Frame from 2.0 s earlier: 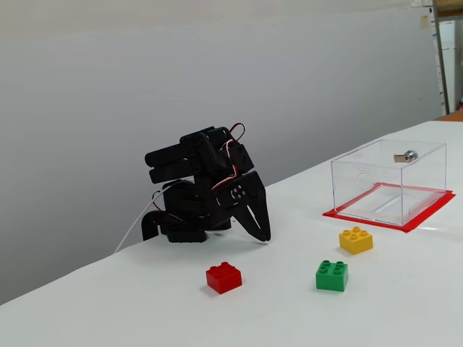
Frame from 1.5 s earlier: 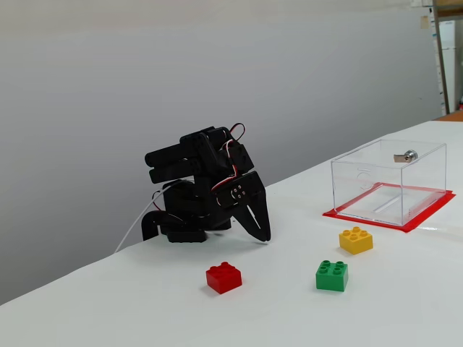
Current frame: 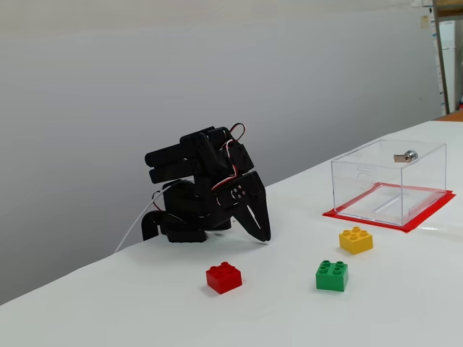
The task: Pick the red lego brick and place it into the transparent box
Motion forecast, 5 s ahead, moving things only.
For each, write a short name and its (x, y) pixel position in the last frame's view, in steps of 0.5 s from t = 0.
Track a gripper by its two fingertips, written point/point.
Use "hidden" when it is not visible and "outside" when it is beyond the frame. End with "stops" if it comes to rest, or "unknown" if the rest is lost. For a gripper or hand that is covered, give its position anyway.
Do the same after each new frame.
black robot gripper: (264, 241)/(269, 239) (264, 241)/(269, 239) (263, 236)/(269, 235) (247, 235)/(253, 234) (230, 233)/(236, 233) (217, 237)/(224, 238) (218, 251)/(224, 251) (224, 252)/(230, 252) (203, 255)/(236, 251) (191, 262)/(239, 254) (193, 274)/(239, 264)

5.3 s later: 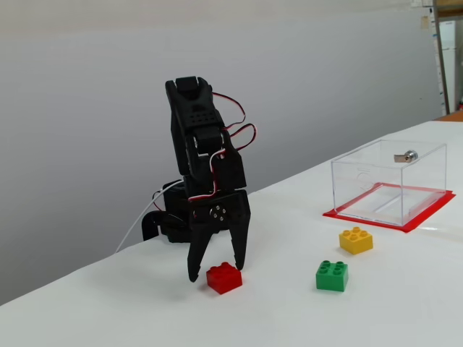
red lego brick: (224, 278) (224, 278) (224, 278) (224, 278) (232, 275) (241, 247) (249, 203) (280, 156) (329, 130) (352, 116) (370, 110)
black robot gripper: (193, 281)/(239, 270) (194, 282)/(242, 271) (194, 283)/(245, 273) (202, 285)/(245, 274) (215, 286)/(245, 274) (224, 260)/(251, 246) (231, 218)/(261, 201) (263, 173)/(289, 153) (320, 147)/(331, 130) (348, 130)/(350, 121) (370, 123)/(366, 118)

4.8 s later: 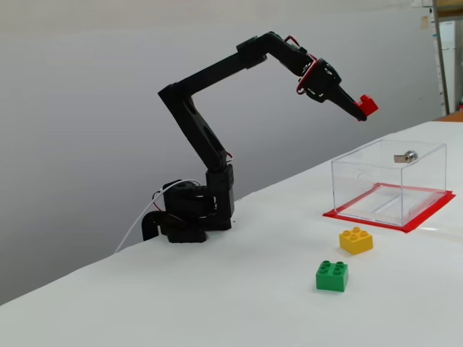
red lego brick: (365, 107) (377, 115) (388, 123) (389, 135) (398, 192) stops
black robot gripper: (365, 120)/(361, 116) (378, 127)/(373, 123) (391, 134)/(385, 129) (395, 135)/(386, 130) (395, 134)/(386, 130) (388, 127)/(385, 125) (375, 110)/(373, 109) (341, 123)/(342, 121) (307, 135)/(311, 133) (293, 157)/(297, 155) (292, 186)/(296, 184)

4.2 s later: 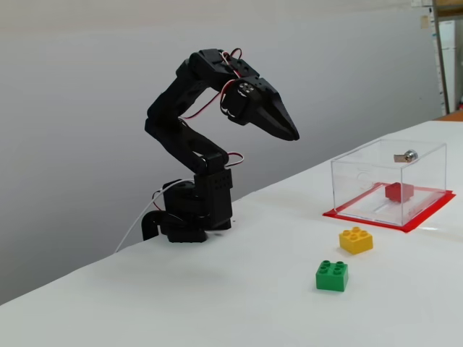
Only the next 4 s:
black robot gripper: (294, 140)/(298, 138) (293, 169)/(297, 166) (292, 197)/(296, 195) (290, 222)/(294, 219) (282, 231)/(286, 229) (265, 240)/(271, 239) stops

